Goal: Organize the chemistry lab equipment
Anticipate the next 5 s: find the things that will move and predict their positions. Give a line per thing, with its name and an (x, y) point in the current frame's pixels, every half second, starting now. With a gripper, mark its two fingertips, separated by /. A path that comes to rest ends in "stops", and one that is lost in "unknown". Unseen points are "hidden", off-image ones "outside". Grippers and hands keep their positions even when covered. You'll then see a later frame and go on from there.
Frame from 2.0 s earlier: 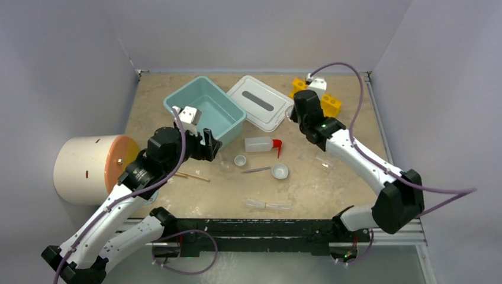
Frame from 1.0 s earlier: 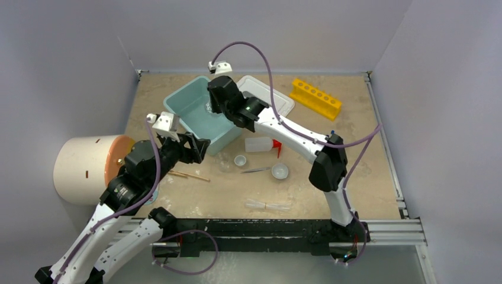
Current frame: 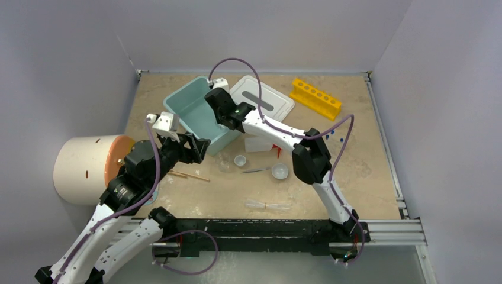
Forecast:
robot's left gripper: (191, 134)/(210, 139) (192, 134)/(210, 139) (192, 134)/(210, 139) (192, 134)/(210, 139) (192, 134)/(211, 139) (196, 135)/(214, 140) (199, 136)/(216, 141) (199, 136)/(217, 141) (200, 136)/(217, 141) (200, 136)/(217, 140) (204, 137)/(220, 142)
robot's right gripper: (222, 114)/(226, 113) (227, 116)/(230, 115) (227, 119)/(231, 118) (225, 118)/(233, 115) (224, 95)/(236, 93) (251, 117)/(264, 115) (276, 144)/(289, 143) (278, 148)/(287, 149) (277, 151)/(282, 151) (279, 148)/(279, 148) (281, 143)/(281, 143)

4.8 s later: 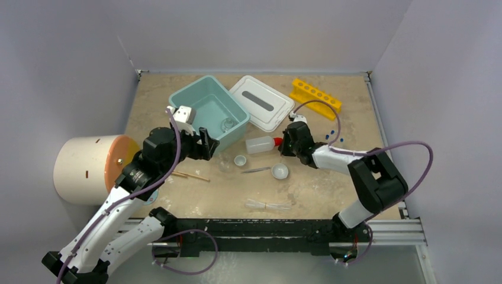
wash bottle with red cap: (264, 144) (249, 153) (236, 164) (229, 180) (223, 188) (223, 186) (224, 184) (221, 168) (215, 139) (215, 134) (214, 130)
robot's left gripper: (201, 136)/(218, 141) (209, 124)/(226, 132) (216, 134)/(230, 144) (226, 154)/(236, 163) (224, 158)/(232, 166) (223, 163)/(231, 170) (227, 167)/(231, 171) (224, 164)/(229, 168) (212, 118)/(220, 122) (213, 97)/(222, 100) (215, 115)/(223, 117)
robot's right gripper: (280, 148)/(280, 148) (271, 138)/(271, 138) (255, 150)/(255, 150) (236, 155)/(237, 155) (230, 162)/(230, 162) (231, 160)/(231, 160) (230, 161)/(230, 160) (232, 162)/(234, 153) (254, 156)/(268, 138) (261, 162)/(275, 146) (261, 162)/(276, 146)

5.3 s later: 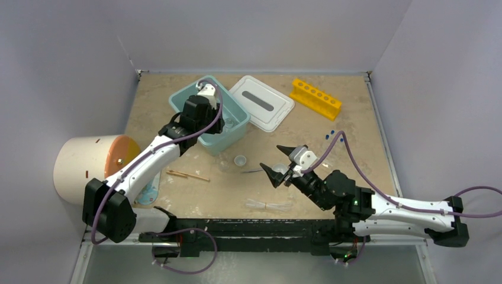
robot's left gripper: (216, 122)/(224, 123) (216, 129)/(224, 129) (216, 129)/(223, 130) (216, 133)/(225, 133) (215, 131)/(228, 132) (213, 118)/(228, 119) (197, 113)/(213, 116) (193, 132)/(208, 135) (191, 140)/(206, 144) stops
robot's right gripper: (260, 162)/(275, 146) (260, 163)/(275, 146) (260, 163)/(276, 146) (260, 163)/(276, 146) (261, 163)/(278, 145) (260, 163)/(280, 146) (255, 144)/(275, 137) (233, 136)/(251, 138) (229, 151)/(237, 150) (226, 157)/(233, 155) (227, 158)/(228, 157)

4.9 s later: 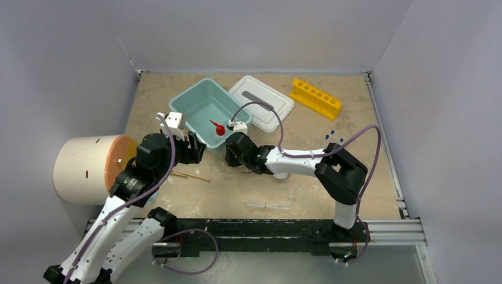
small clear glass beaker: (225, 163) (225, 163) (225, 163) (224, 165) (224, 166) (224, 167) (225, 156) (226, 124) (207, 100) (204, 104) (205, 107)
robot's left gripper: (190, 141)/(205, 144) (191, 141)/(206, 144) (205, 145)/(218, 149) (213, 155)/(223, 159) (216, 158)/(220, 159) (219, 158)/(221, 159) (219, 156)/(220, 156) (219, 116)/(221, 117) (208, 95)/(209, 95) (202, 100)/(203, 100) (202, 104)/(203, 104)
robot's right gripper: (226, 158)/(229, 157) (227, 161)/(227, 161) (229, 154)/(229, 154) (229, 158)/(229, 158) (227, 158)/(227, 158) (228, 157)/(228, 157) (225, 149)/(232, 146) (248, 140)/(256, 137) (263, 144)/(271, 142) (265, 148)/(273, 146) (264, 149)/(272, 147)

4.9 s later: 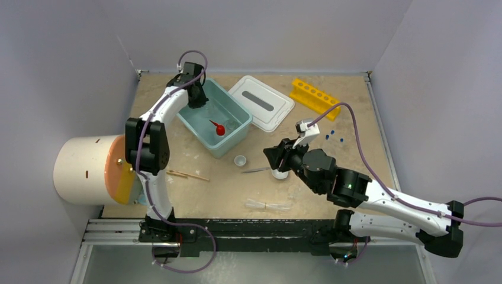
robot's left gripper: (201, 105)/(202, 105) (205, 105)/(206, 104) (206, 105)/(207, 105) (205, 105)/(208, 102) (202, 101)/(208, 97) (198, 101)/(209, 96) (192, 115)/(205, 113) (194, 129)/(207, 129) (199, 130)/(212, 131) stops
robot's right gripper: (264, 149)/(272, 147) (264, 149)/(272, 147) (263, 151)/(273, 149) (261, 153)/(273, 149) (262, 153)/(275, 150) (261, 158)/(274, 155) (250, 166)/(260, 164) (243, 163)/(251, 162) (241, 161)/(247, 160) (244, 161)/(244, 161) (244, 157)/(244, 157)

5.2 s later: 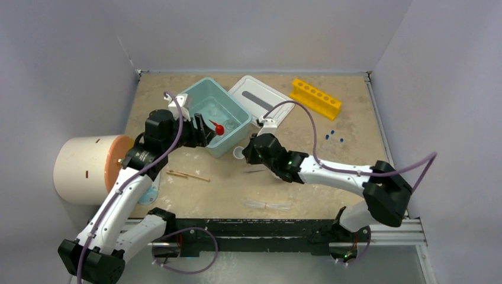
clear glass flask: (230, 125) (230, 125) (230, 125) (230, 125) (231, 125) (238, 123) (248, 114) (256, 118) (266, 128) hidden hidden
wash bottle with red cap: (218, 133) (218, 133) (218, 133) (218, 133) (219, 133) (228, 130) (244, 123) (253, 128) (262, 138) hidden hidden
small clear glass beaker: (209, 106) (209, 106) (209, 106) (209, 106) (209, 106) (211, 107) (216, 111) (223, 120) (232, 130) stops
small white cup: (239, 153) (247, 141) (253, 144) (260, 146) (262, 149) (260, 149) (261, 149) (260, 148) (255, 145) (239, 137) (227, 136)
teal plastic bin: (211, 116) (211, 116) (211, 116) (211, 116) (212, 116) (216, 115) (224, 115) (232, 122) (241, 130) stops
robot's left gripper: (202, 131)/(215, 132) (191, 102)/(207, 101) (182, 89)/(201, 92) (181, 88)/(199, 94) (181, 93)/(197, 97) (183, 96)/(191, 98) (191, 106)/(194, 106) (199, 122)/(202, 122) (206, 128)/(209, 128) (202, 126)/(211, 125) (191, 117)/(206, 117)
robot's right gripper: (244, 151)/(244, 151) (253, 137)/(253, 137) (260, 137)/(260, 137) (265, 143)/(265, 143) (268, 145)/(268, 145) (265, 145)/(265, 145) (266, 145)/(266, 145) (265, 144)/(265, 144) (262, 142)/(262, 142) (245, 132)/(245, 132) (231, 133)/(231, 133)

